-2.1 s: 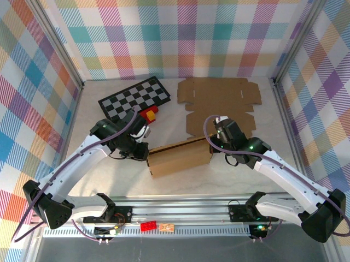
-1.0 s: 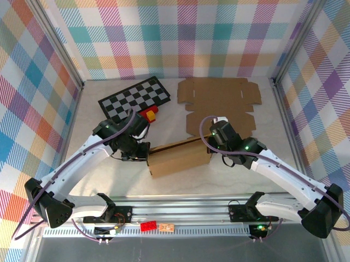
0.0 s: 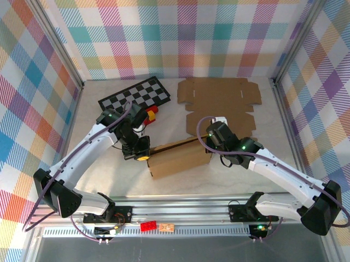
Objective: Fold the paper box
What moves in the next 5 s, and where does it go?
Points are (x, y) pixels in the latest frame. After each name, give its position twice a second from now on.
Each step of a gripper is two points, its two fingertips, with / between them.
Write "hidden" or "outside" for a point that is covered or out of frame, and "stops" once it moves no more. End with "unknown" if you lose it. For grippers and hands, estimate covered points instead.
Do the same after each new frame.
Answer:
robot's right gripper: (211, 139)/(211, 139) (211, 139)/(211, 139) (211, 139)/(211, 139) (211, 141)/(211, 141) (212, 150)/(221, 150) (211, 140)/(225, 149) (213, 141)/(218, 157) (211, 143)/(214, 156) (211, 144)/(214, 156) (211, 145)/(214, 157) (211, 147)/(214, 159)

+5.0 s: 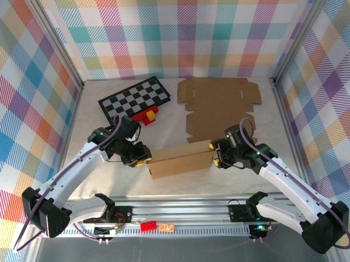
folded brown cardboard box: (181, 159) (181, 159) (181, 159) (181, 159) (178, 158) (163, 155) (138, 157) (134, 159) (134, 159) (133, 159) (131, 159)
robot's left gripper: (143, 161)/(149, 158) (145, 161)/(148, 159) (145, 161)/(148, 159) (145, 161)/(148, 159) (144, 160)/(148, 159) (127, 140)/(135, 136) (115, 137)/(124, 133) (134, 148)/(141, 144) (124, 147)/(132, 142) (112, 148)/(119, 143) (114, 149)/(120, 146)
robot's right gripper: (211, 147)/(214, 159) (211, 150)/(214, 160) (210, 139)/(216, 156) (210, 139)/(216, 157) (203, 143)/(208, 158) (186, 141)/(191, 152) (155, 138)/(163, 148) (166, 140)/(179, 151) (166, 142)/(177, 150) (158, 143)/(167, 150) (154, 140)/(161, 147)

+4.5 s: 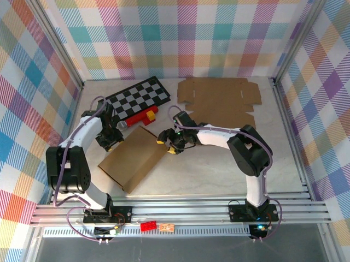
folded brown cardboard box: (133, 159) (131, 159) (128, 158) (125, 158) (122, 158) (119, 158) stops
unfolded brown cardboard box blank: (220, 110) (220, 110) (220, 110) (220, 110) (220, 110) (220, 110) (220, 110) (221, 110) (223, 111) (227, 112) (229, 111)
robot's left gripper: (112, 148)/(119, 144) (114, 149)/(120, 146) (114, 148)/(120, 145) (118, 138)/(125, 134) (121, 138)/(128, 133) (137, 135)/(144, 130) (181, 137)/(187, 131) (189, 135)/(193, 129) (191, 133)/(193, 129) (194, 129)/(194, 129) (195, 128)/(195, 128)
robot's right gripper: (158, 143)/(167, 150) (154, 140)/(161, 147) (155, 138)/(159, 145) (148, 144)/(152, 150) (145, 144)/(148, 153) (164, 134)/(169, 147) (218, 114)/(224, 125) (219, 113)/(225, 123) (218, 121)/(225, 129) (219, 124)/(227, 132) (221, 117)/(229, 127)

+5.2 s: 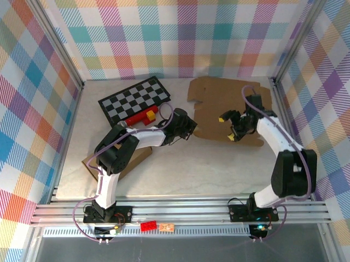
unfolded brown cardboard box blank: (229, 110) (229, 109) (229, 106) (232, 100) (236, 89) (235, 86) (233, 88) (231, 88) (224, 87) (216, 86) (214, 86)
robot's left gripper: (196, 126)/(196, 126) (197, 125)/(197, 125) (197, 124)/(197, 124) (184, 110)/(190, 102) (171, 100)/(183, 100) (197, 93)/(211, 109) (205, 92)/(214, 106) (208, 100)/(208, 100) (187, 91)/(187, 91) (179, 101)/(179, 101) (178, 102)/(178, 102)
robot's right gripper: (220, 121)/(228, 135) (219, 133)/(223, 150) (224, 130)/(224, 131) (230, 99)/(230, 99) (240, 76)/(240, 77) (234, 83)/(234, 84) (229, 87)/(229, 87) (226, 81)/(232, 89) (267, 52)/(269, 72) (266, 62)/(262, 81) (260, 60)/(254, 77)

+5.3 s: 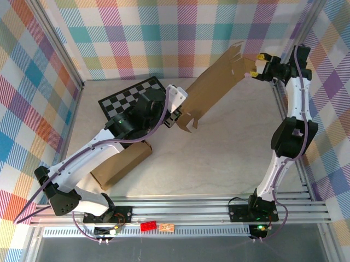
unfolded brown cardboard box blank: (215, 86) (214, 89) (223, 89) (222, 106) (215, 111) (209, 115) (206, 115) (200, 114) (186, 107) stops
robot's left gripper: (178, 102)/(178, 102) (173, 99)/(180, 105) (158, 96)/(179, 106) (189, 69)/(211, 86) (204, 67)/(222, 86) (213, 66)/(224, 81) (221, 70)/(221, 70) (202, 74)/(202, 74) (198, 75)/(198, 75) (197, 79)/(197, 79) (197, 80)/(197, 80)
robot's right gripper: (255, 59)/(250, 72) (249, 67)/(249, 67) (259, 48)/(259, 48) (239, 58)/(239, 59) (229, 62)/(230, 63) (226, 68)/(226, 68) (225, 64)/(226, 65) (249, 47)/(248, 66) (237, 76)/(234, 92) (233, 78)/(230, 93) (216, 87)/(215, 98)

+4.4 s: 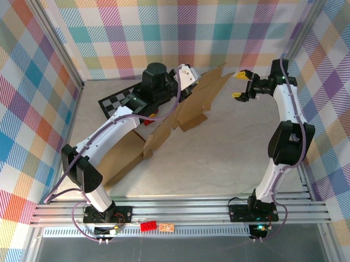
unfolded brown cardboard box blank: (185, 108) (185, 109) (185, 111) (196, 105) (209, 98) (229, 97) (226, 118) (211, 128) stops
robot's left gripper: (197, 79)/(197, 79) (197, 80)/(197, 80) (197, 79)/(197, 81) (175, 68)/(192, 85) (158, 69)/(179, 76) (149, 80)/(169, 85) (164, 93)/(178, 97) (167, 111)/(185, 119) (170, 110)/(186, 119) (180, 112)/(180, 113) (181, 115)/(181, 115)
robot's right gripper: (235, 79)/(232, 94) (218, 84)/(217, 96) (216, 93)/(215, 95) (226, 83)/(226, 83) (241, 81)/(241, 82) (263, 62)/(263, 62) (220, 77)/(220, 78) (209, 86)/(209, 87) (207, 91)/(208, 91) (206, 92)/(207, 94) (204, 93)/(206, 98)

